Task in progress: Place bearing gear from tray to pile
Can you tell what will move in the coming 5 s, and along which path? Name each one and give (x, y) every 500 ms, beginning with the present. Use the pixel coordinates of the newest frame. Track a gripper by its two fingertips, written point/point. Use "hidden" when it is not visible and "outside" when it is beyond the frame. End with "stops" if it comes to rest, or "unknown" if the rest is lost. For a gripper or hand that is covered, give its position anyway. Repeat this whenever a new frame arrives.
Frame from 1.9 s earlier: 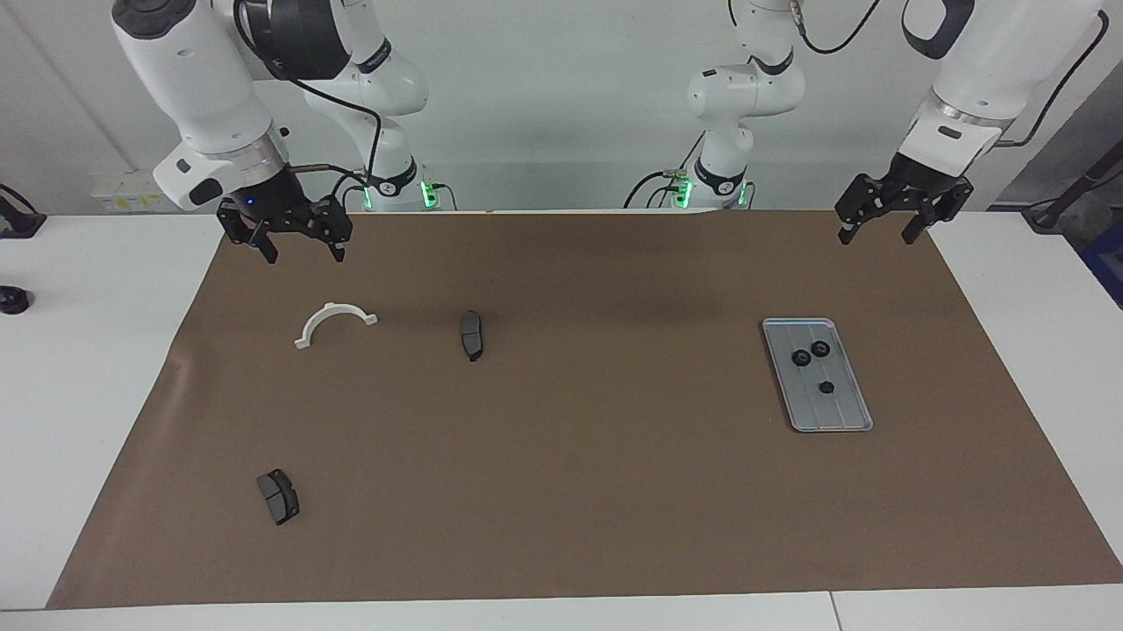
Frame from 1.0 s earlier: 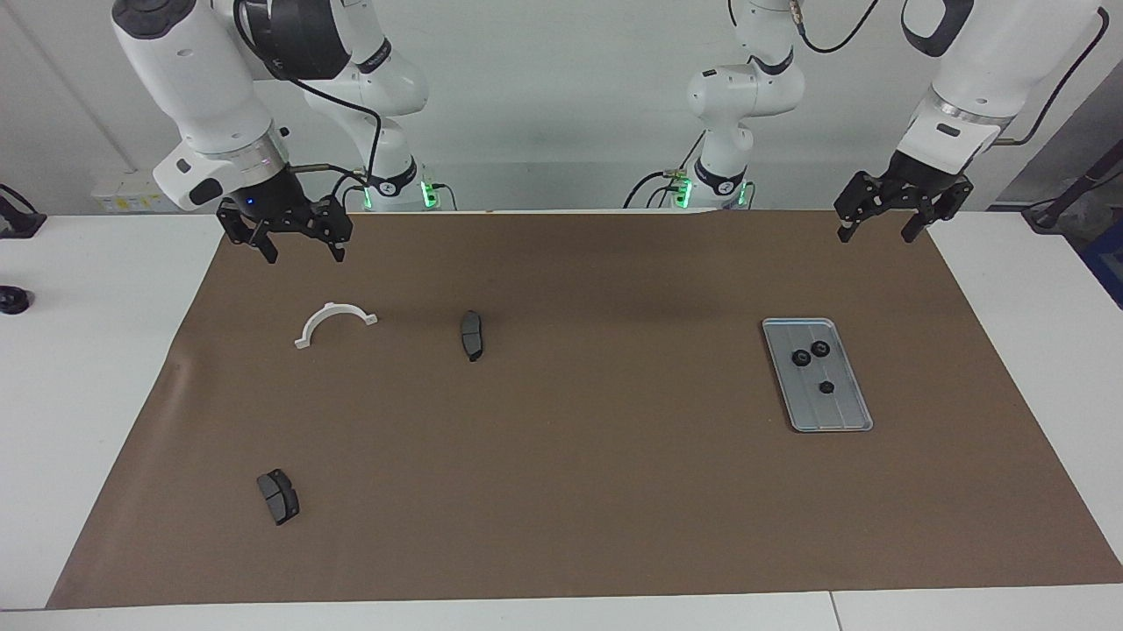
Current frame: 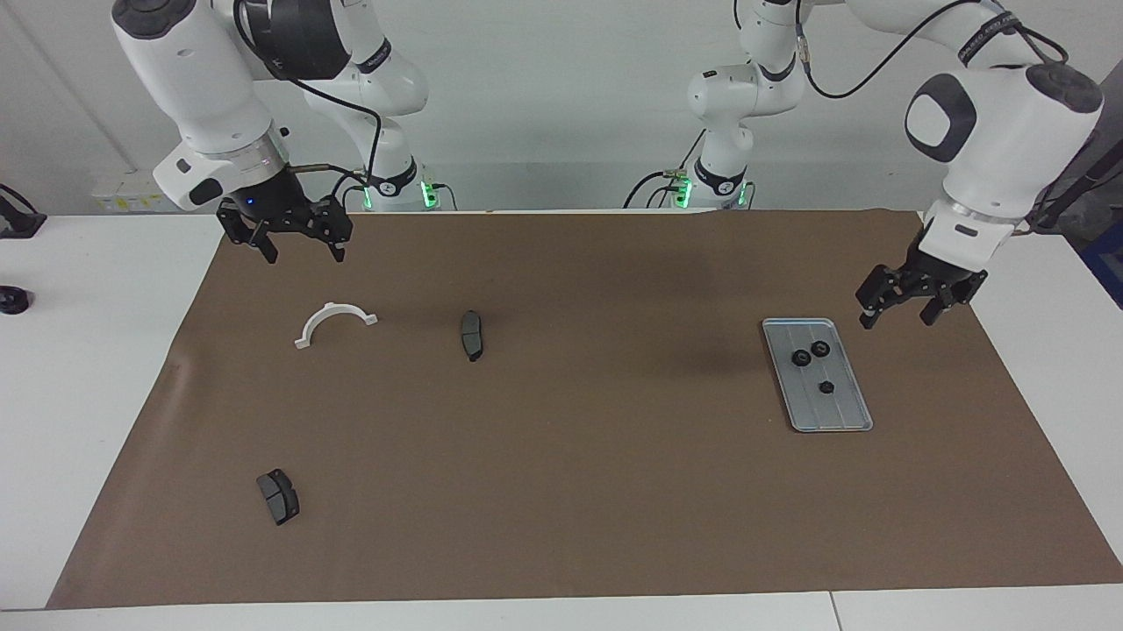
small black bearing gear: (826, 387) (826, 387) (826, 387) (826, 387) (826, 387) (829, 385) (827, 367) (771, 354) (662, 365) (596, 383) (573, 403)
robot's left gripper: (870, 322)/(927, 318) (843, 378)/(889, 372) (815, 394)/(848, 388) (820, 395)/(845, 391) (820, 398)/(841, 394) (828, 397)/(838, 395) (844, 379)/(856, 377) (754, 357)/(766, 356) (610, 377)/(622, 375) (567, 407)/(578, 405) (566, 407)/(607, 395)

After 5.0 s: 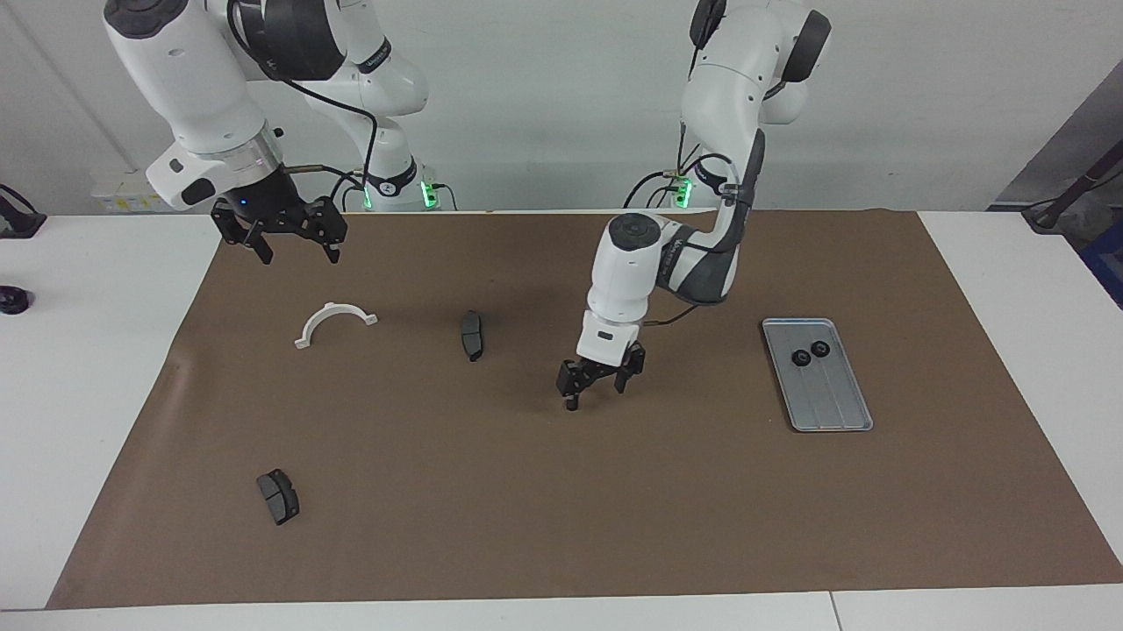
large black bearing gear: (800, 358) (800, 358) (800, 358) (800, 358) (800, 358) (800, 358) (800, 358) (802, 357) (828, 348) (837, 338) (813, 328)
robot's left gripper: (569, 407)/(610, 394) (717, 388)/(757, 364) (779, 382)/(816, 357) (810, 376)/(839, 352) (800, 374)/(818, 358) (796, 372)/(815, 357) (796, 371)/(812, 358) (803, 366)/(814, 357) (844, 351)/(857, 341) (849, 346)/(863, 337) (804, 326)/(821, 320)
robot's right gripper: (270, 258)/(332, 258) (306, 280)/(370, 276) (427, 350)/(489, 346) (510, 397)/(568, 395) (544, 414)/(596, 414) (539, 414)/(586, 414) (545, 405)/(583, 404) (557, 402)/(581, 401) (560, 406)/(582, 405) stops

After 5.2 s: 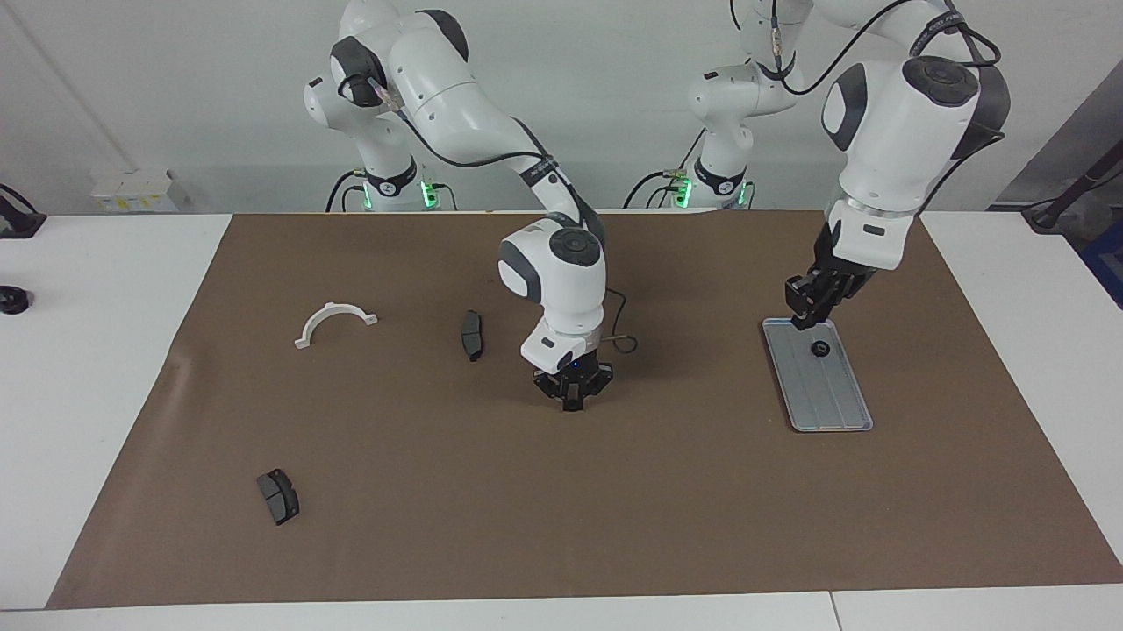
small black bearing gear: (572, 403) (492, 441) (345, 468) (310, 466) stops
large black bearing gear: (802, 321) (718, 333) (563, 372) (562, 387) stops
robot's left gripper: (780, 322)/(797, 316) (660, 344)/(678, 341) (558, 382)/(574, 379) (551, 398)/(578, 393) (637, 386)/(679, 364) (792, 372)/(833, 347) (820, 363)/(856, 343) (812, 361)/(840, 341) (811, 360)/(834, 343) (815, 359)/(826, 350) (826, 350)/(840, 342)
robot's right gripper: (552, 417)/(565, 417) (455, 457)/(470, 457) (333, 467)/(347, 469) (276, 465)/(290, 467) (287, 459)/(308, 463) (329, 449)/(375, 454) (478, 424)/(524, 423) (545, 402)/(586, 399) (546, 395)/(580, 392) (548, 395)/(574, 393) (549, 397)/(567, 396)

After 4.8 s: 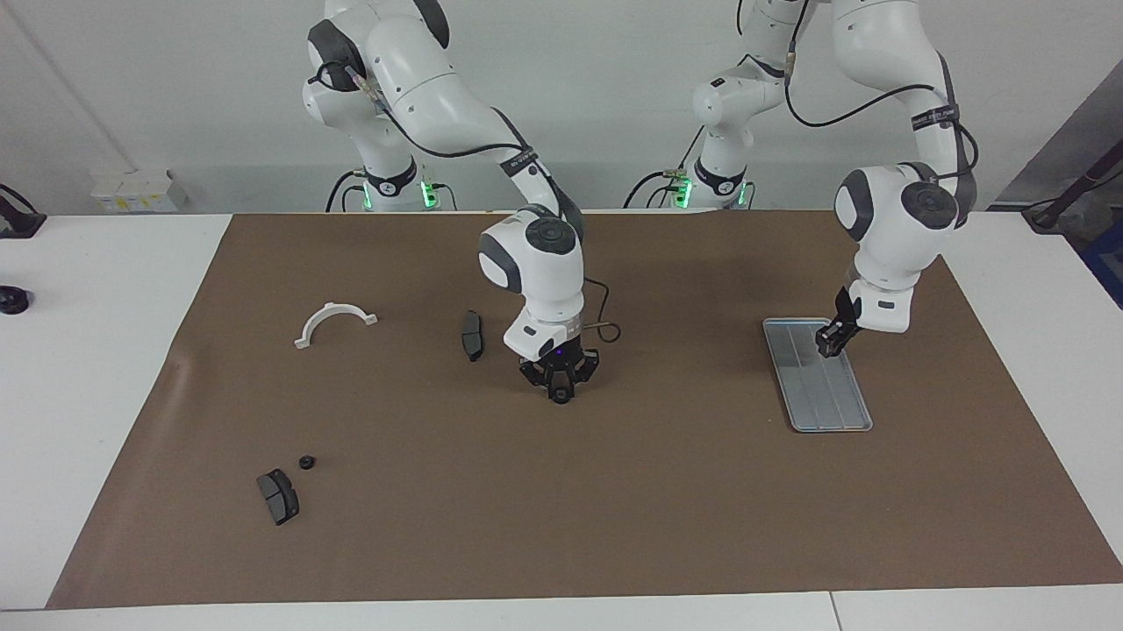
large black bearing gear: (561, 394) (557, 397) (418, 461) (379, 470) (358, 475) stops
large black bearing gear: (826, 347) (823, 344) (660, 353) (592, 380) (556, 395) (557, 397) (558, 398) (558, 398) (554, 399) (518, 414) (410, 433)
robot's left gripper: (826, 356)/(838, 347) (781, 352)/(798, 345) (650, 358)/(668, 356) (555, 387)/(573, 386) (546, 400)/(567, 397) (574, 402)/(618, 393) (686, 379)/(736, 367) (737, 343)/(792, 335) (811, 320)/(867, 314) (861, 278)/(921, 278) (843, 225)/(905, 227)
robot's right gripper: (551, 396)/(569, 395) (526, 413)/(545, 412) (404, 460)/(424, 460) (348, 469)/(369, 469) (342, 467)/(380, 468) (415, 457)/(452, 456) (523, 418)/(559, 416) (542, 402)/(574, 398) (546, 402)/(564, 400) (517, 416)/(535, 416) (385, 436)/(405, 437)

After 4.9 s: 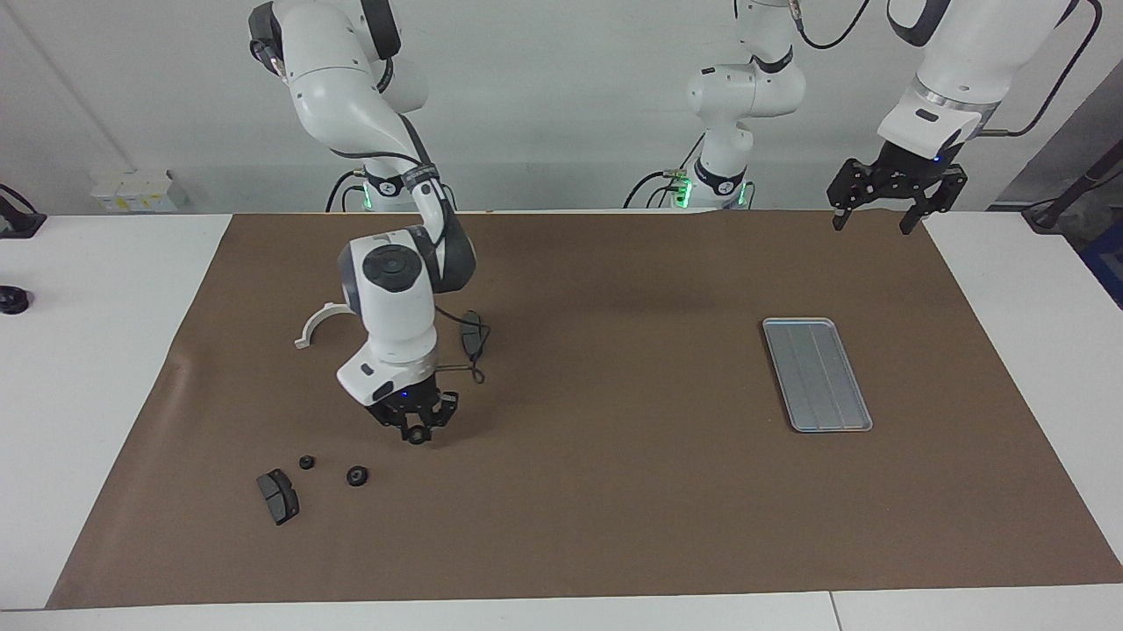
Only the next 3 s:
large black bearing gear: (416, 435) (367, 419) stops
robot's right gripper: (399, 436)/(419, 437) (355, 418)/(374, 420) (344, 406)/(377, 410) (296, 347)/(355, 359) (239, 271)/(307, 277) (236, 261)/(307, 262) (237, 265)/(309, 262)

